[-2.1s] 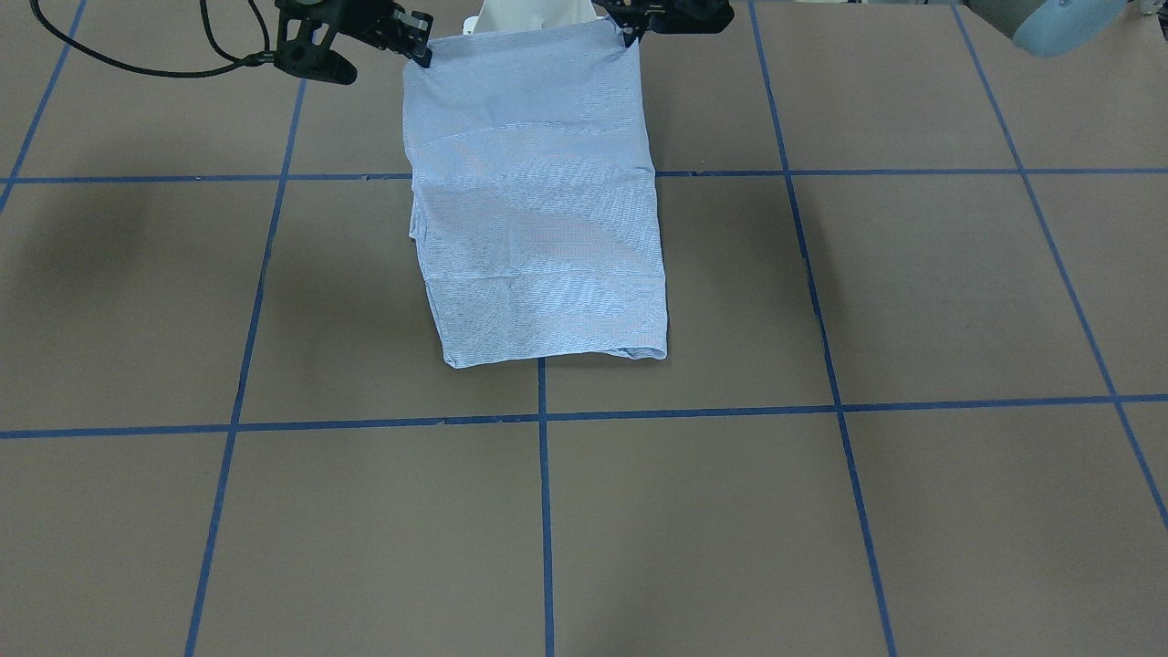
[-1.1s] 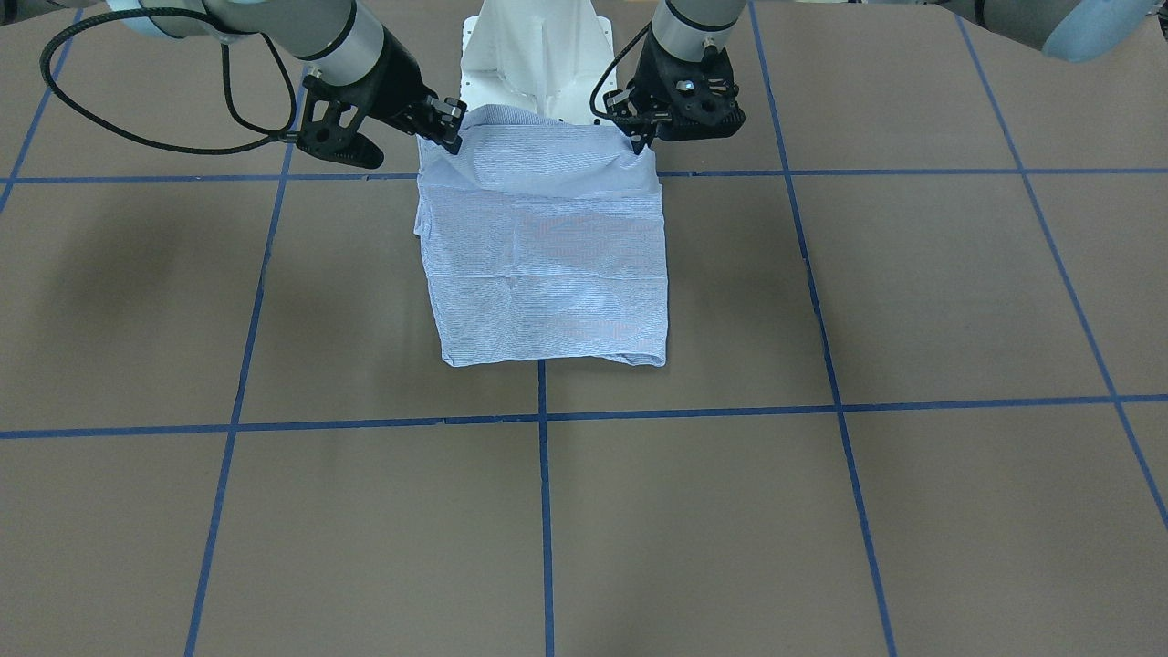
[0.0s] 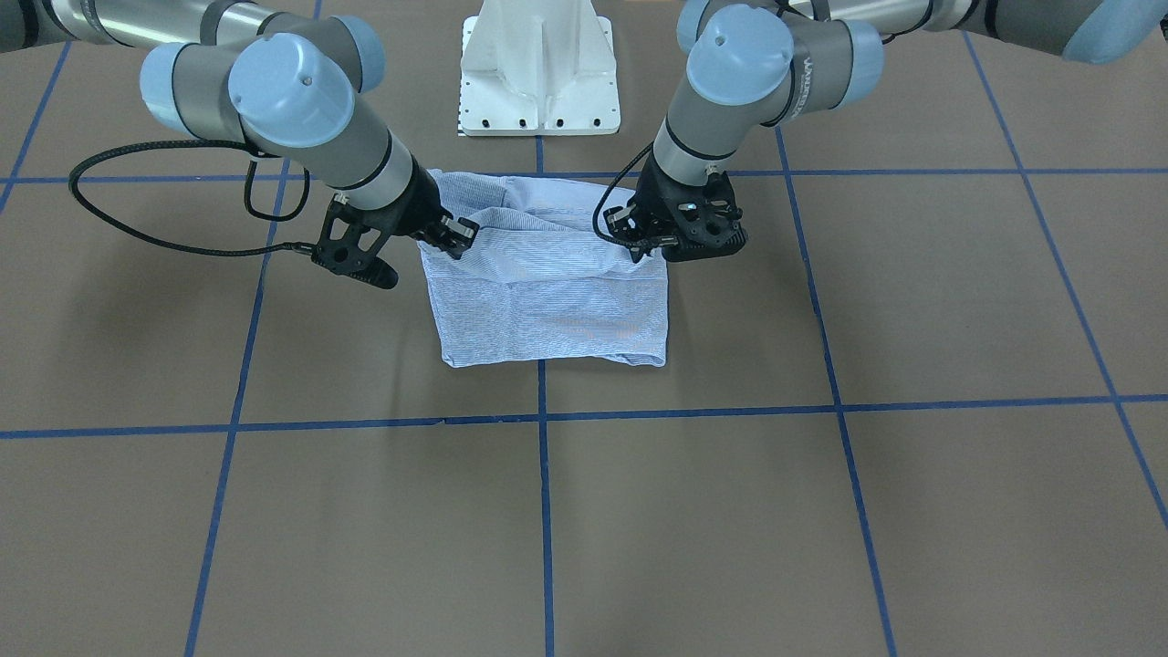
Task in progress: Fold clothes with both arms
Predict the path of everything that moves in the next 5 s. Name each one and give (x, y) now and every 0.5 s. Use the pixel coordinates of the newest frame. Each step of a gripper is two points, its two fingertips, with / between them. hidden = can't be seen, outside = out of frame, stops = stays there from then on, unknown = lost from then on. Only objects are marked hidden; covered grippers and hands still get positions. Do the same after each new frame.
robot's left gripper: (636, 257)/(636, 257) (641, 285)/(641, 285) (649, 295)/(649, 295) (651, 295)/(650, 296) (668, 295)/(638, 301) (721, 304)/(658, 320) (779, 306)/(714, 322) (811, 307)/(745, 324) (819, 311)/(754, 329) (822, 313)/(756, 331) (840, 319)/(773, 337)
robot's right gripper: (459, 253)/(457, 253) (455, 281)/(454, 280) (450, 289)/(449, 289) (451, 291)/(450, 291) (463, 304)/(436, 293) (494, 279)/(434, 260) (547, 235)/(485, 233) (566, 261)/(506, 267) (594, 304)/(533, 312) (606, 359)/(542, 367) (615, 379)/(547, 389)

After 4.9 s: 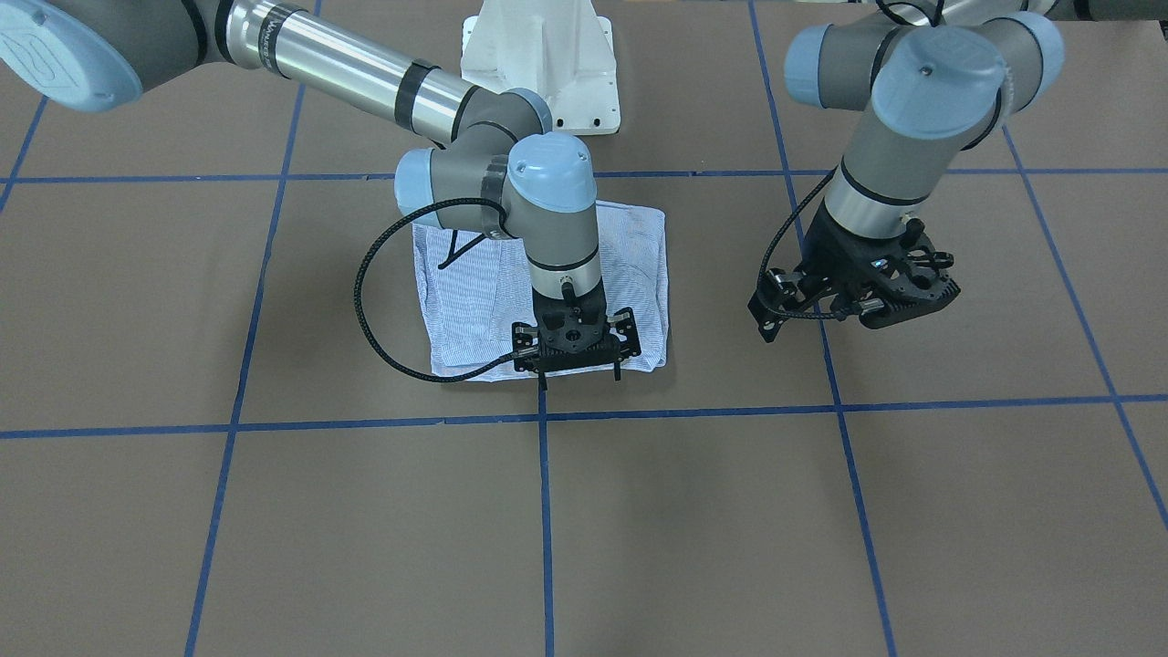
robot's left gripper: (833, 317)/(767, 336) (897, 323)/(826, 336) (1050, 302)/(966, 301) outside outside outside outside outside outside outside outside
robot's right gripper: (614, 377)/(547, 386) (592, 393)/(521, 403) (436, 403)/(355, 416) (159, 397)/(69, 416) outside outside outside outside outside stops

